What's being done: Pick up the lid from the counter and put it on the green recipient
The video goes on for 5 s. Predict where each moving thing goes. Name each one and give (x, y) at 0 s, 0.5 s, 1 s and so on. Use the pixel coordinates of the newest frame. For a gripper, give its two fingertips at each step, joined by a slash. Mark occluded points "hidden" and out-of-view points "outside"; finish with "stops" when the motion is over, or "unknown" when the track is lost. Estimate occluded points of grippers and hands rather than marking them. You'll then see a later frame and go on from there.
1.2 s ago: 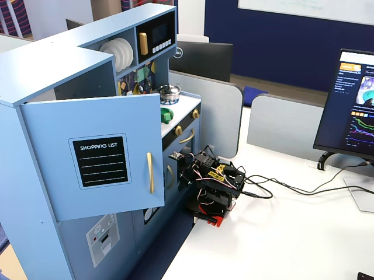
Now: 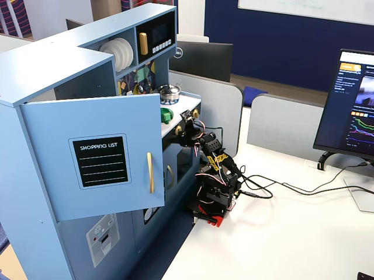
green lid: (164, 115) (164, 115) (164, 115) (164, 115) (164, 115) (164, 115) (162, 115) (161, 114) (159, 108) (153, 100) (144, 99)
black robot gripper: (171, 142)/(172, 141) (167, 128)/(169, 127) (162, 123)/(167, 121) (161, 123)/(176, 116) (161, 120)/(176, 113) (160, 118)/(174, 111) (160, 118)/(171, 113) (160, 117)/(167, 114) (160, 112)/(165, 110) (156, 105)/(161, 102) (147, 104)/(153, 101)

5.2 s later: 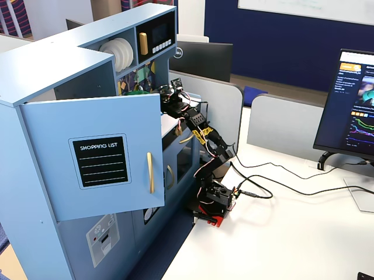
black robot gripper: (144, 103)/(149, 100) (142, 107)/(147, 104) (140, 111)/(146, 108) (140, 113)/(145, 110) (140, 115)/(145, 112) (141, 119)/(149, 113) (143, 118)/(153, 112) (152, 127)/(161, 121) (164, 155)/(170, 150) (171, 171)/(175, 168) (177, 187)/(180, 185)

